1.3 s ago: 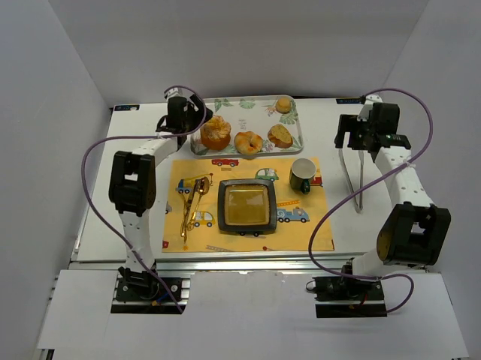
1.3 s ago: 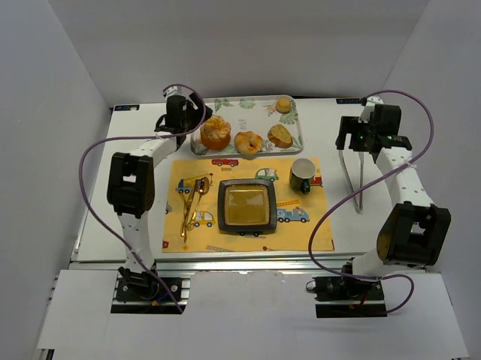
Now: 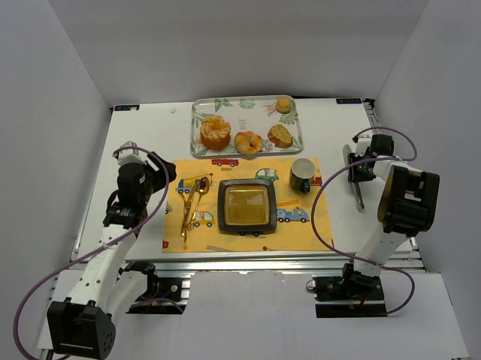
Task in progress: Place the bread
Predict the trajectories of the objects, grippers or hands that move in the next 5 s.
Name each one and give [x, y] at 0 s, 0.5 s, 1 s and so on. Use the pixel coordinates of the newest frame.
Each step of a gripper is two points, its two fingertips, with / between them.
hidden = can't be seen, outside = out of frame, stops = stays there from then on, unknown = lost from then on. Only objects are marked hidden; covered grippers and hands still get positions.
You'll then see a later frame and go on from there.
metal tongs: [353, 178] [345, 145] [317, 122] [293, 122] [284, 126] [270, 133] [256, 132] [251, 130] [251, 132] stops
robot's right gripper: [350, 180]/[356, 179] [345, 152]/[349, 151] [307, 123]/[312, 119] [291, 127]/[297, 122] [281, 134]/[286, 129] [264, 137]/[267, 136] [249, 133]/[253, 135] [247, 133]/[252, 136] [246, 134]/[252, 138] [244, 136]/[250, 140] [246, 142]/[248, 143]

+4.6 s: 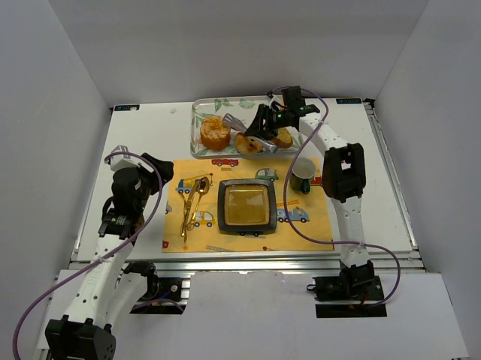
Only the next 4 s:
metal tongs: [249, 133] [252, 134] [256, 136] [259, 138] [277, 188] [289, 205] [293, 198] [308, 174] [330, 151]
large round orange bread: [216, 133] [216, 132] [217, 131] [218, 130] [230, 185] [240, 205] [243, 204] stops
robot's left gripper: [156, 173]/[171, 162] [155, 173]/[170, 162] [155, 173]/[169, 162] [154, 173]/[168, 162] [156, 171]/[171, 161] [156, 173]/[170, 164] [155, 174]/[170, 165] [164, 169]/[170, 166] [205, 187]/[213, 185]
robot's right gripper: [244, 136]/[250, 139] [245, 141]/[249, 144] [247, 134]/[247, 135] [256, 143]/[256, 144] [278, 209]/[278, 209] [284, 206]/[287, 206] [288, 200]/[292, 200] [295, 190]/[295, 189] [341, 157]/[341, 157]

